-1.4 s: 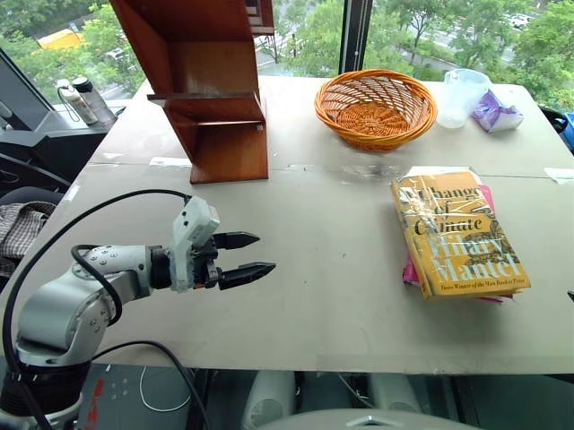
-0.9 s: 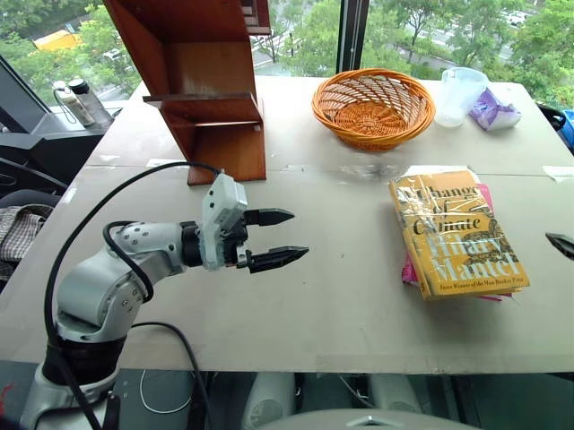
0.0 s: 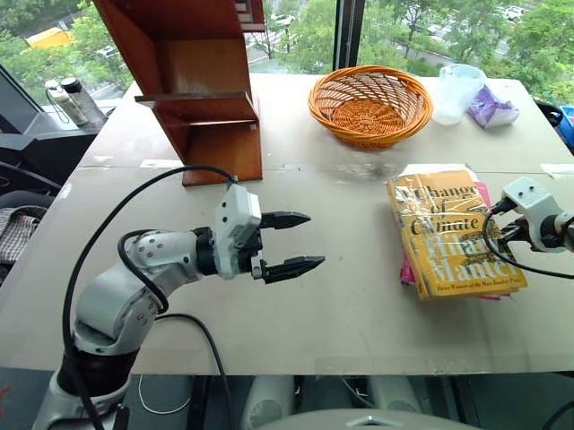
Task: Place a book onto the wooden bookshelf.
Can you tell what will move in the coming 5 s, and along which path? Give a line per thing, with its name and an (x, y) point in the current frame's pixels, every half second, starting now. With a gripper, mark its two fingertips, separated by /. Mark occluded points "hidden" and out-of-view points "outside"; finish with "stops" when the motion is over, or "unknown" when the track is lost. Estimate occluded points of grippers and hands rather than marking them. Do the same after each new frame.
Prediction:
yellow hardcover book: (453, 232) (396, 231) (371, 232) (364, 235) (359, 237) (359, 237) (359, 237) (338, 218) (331, 80) (261, 18) (221, 58)
pink book: (449, 239) (399, 235) (378, 234) stops
left gripper: (311, 219)/(326, 259) (298, 222)/(314, 261) (281, 226)/(297, 262) (266, 232)/(283, 268) (272, 236)/(288, 263) (301, 239)/(312, 248) (330, 241)/(336, 232) (314, 227)/(318, 214) (311, 70)/(318, 54) (248, 24)/(250, 5) (216, 65)/(217, 45)
right gripper: (474, 213)/(484, 240) (420, 216)/(427, 234) (412, 219)/(417, 227) (409, 220)/(412, 226) (417, 223)/(417, 236) (449, 221)/(445, 254) (481, 220)/(472, 271) (481, 216)/(470, 270) (470, 180)/(457, 228) (485, 128)/(464, 177) (503, 110)/(474, 160)

